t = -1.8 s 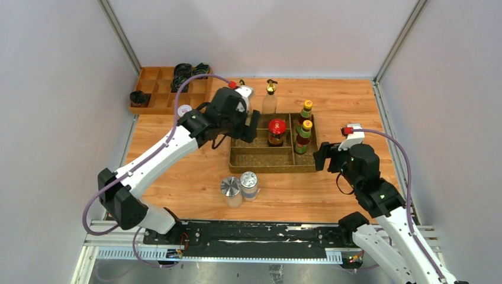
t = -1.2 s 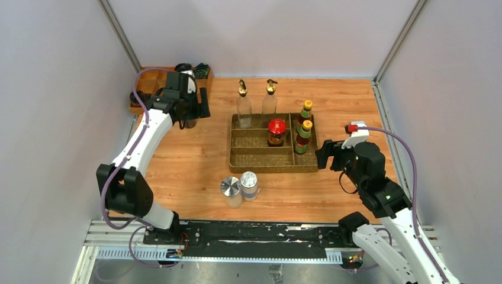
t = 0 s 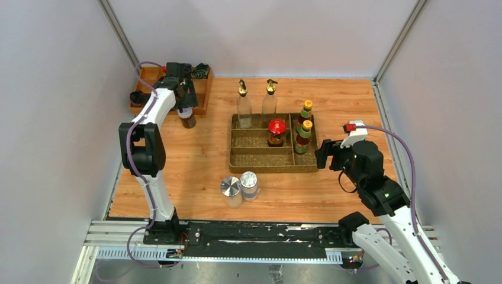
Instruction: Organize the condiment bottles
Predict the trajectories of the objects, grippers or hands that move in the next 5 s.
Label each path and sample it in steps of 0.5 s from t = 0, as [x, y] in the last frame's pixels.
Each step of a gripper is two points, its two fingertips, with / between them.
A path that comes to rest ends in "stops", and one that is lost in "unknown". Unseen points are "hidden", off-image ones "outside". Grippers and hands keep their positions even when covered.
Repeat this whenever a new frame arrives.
white-lidded dark jar: [187, 116] [187, 117] [188, 121] [194, 130] [199, 133] [208, 115] [228, 124] [249, 137] [251, 137] [252, 136] [247, 137]
robot's left gripper: [175, 110]/[192, 106] [177, 113]/[193, 109] [179, 115]/[193, 112] [184, 125]/[199, 123] [188, 128]/[205, 128] [197, 107]/[214, 107] [221, 114]/[237, 118] [242, 126]/[257, 133] [244, 128]/[258, 135] [246, 125]/[259, 133] [240, 129]/[254, 135]

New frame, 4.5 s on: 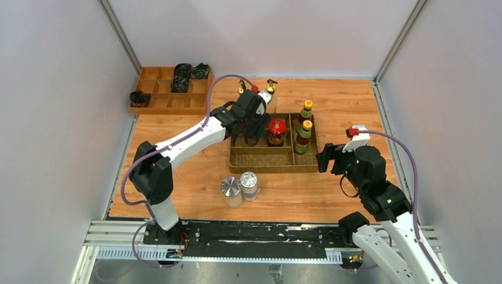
robot's left gripper: [246, 125]/[259, 133] [240, 128]/[254, 135] [242, 131]/[255, 137] [242, 131]/[255, 137] [241, 130]/[257, 137] [237, 124]/[254, 131] [228, 129]/[241, 134] [225, 157]/[237, 162] [219, 172]/[232, 177] [215, 166]/[229, 169] [213, 161]/[229, 165]
robot's right gripper: [317, 154]/[339, 152] [317, 154]/[338, 152] [317, 154]/[338, 152] [317, 154]/[338, 152] [317, 154]/[338, 152] [316, 155]/[338, 153] [316, 155]/[337, 153] [315, 155]/[336, 153] [292, 160]/[310, 153] [262, 193]/[272, 174] [267, 194]/[279, 175]

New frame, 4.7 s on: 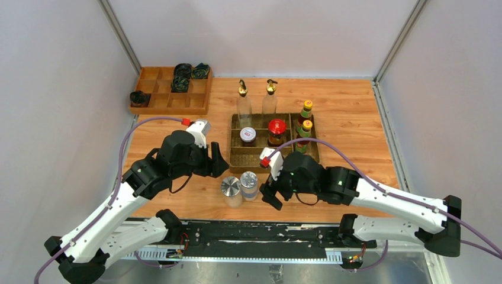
blue-labelled shaker: [249, 185] [249, 185] [249, 185] [249, 185] [249, 185] [249, 185] [249, 185] [249, 185] [250, 184] [255, 180] [273, 171]
robot's right gripper: [263, 198]/[273, 178] [266, 194]/[279, 175] [265, 193]/[278, 174] [265, 194]/[278, 175] [262, 212]/[271, 192] [254, 194]/[266, 175] [242, 188]/[254, 169] [243, 182]/[255, 165] [243, 181]/[254, 166] [247, 179]/[257, 167] [263, 165]/[276, 153]

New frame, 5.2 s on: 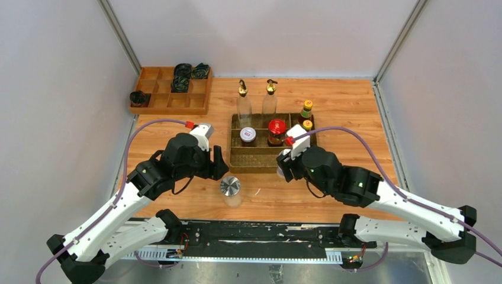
blue-labelled shaker: [285, 164] [328, 154] [315, 141] [303, 142] [290, 142] [280, 144] [275, 147] [274, 151] stops
robot's right gripper: [279, 161]/[293, 150] [320, 145]/[339, 139] [310, 128]/[328, 122] [286, 126]/[298, 118] [279, 134]/[289, 124] [273, 133]/[285, 124] [269, 134]/[282, 126] [267, 143]/[279, 135] [268, 143]/[280, 135] [268, 147]/[281, 138] [267, 147]/[280, 139]

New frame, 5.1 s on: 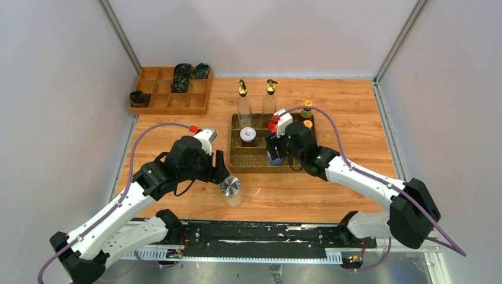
robot's left gripper: [214, 169]/[229, 174] [214, 169]/[229, 174] [214, 170]/[229, 174] [215, 170]/[230, 174] [217, 170]/[232, 174] [219, 169]/[234, 173] [227, 169]/[241, 175] [230, 169]/[246, 178] [214, 158]/[236, 169] [214, 159]/[239, 170] [196, 159]/[223, 159]
robot's right gripper: [267, 146]/[279, 139] [268, 148]/[281, 140] [267, 150]/[284, 140] [277, 138]/[297, 126] [302, 160]/[323, 150] [303, 166]/[323, 156] [302, 166]/[323, 156] stops

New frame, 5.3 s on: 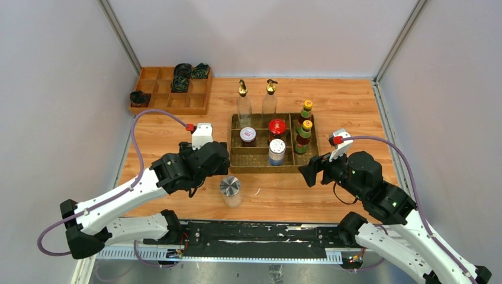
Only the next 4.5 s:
silver-lidded clear shaker: [231, 191] [231, 191] [231, 191] [231, 191] [231, 191] [231, 191] [230, 190] [229, 186] [231, 180] [224, 171]
robot's left gripper: [197, 161]/[223, 161] [212, 160]/[236, 166] [221, 168]/[244, 177] [222, 171]/[243, 180] [222, 177]/[243, 187] [220, 180]/[240, 191] [220, 181]/[237, 190] [220, 176]/[237, 186] [220, 171]/[238, 180] [215, 163]/[234, 172]

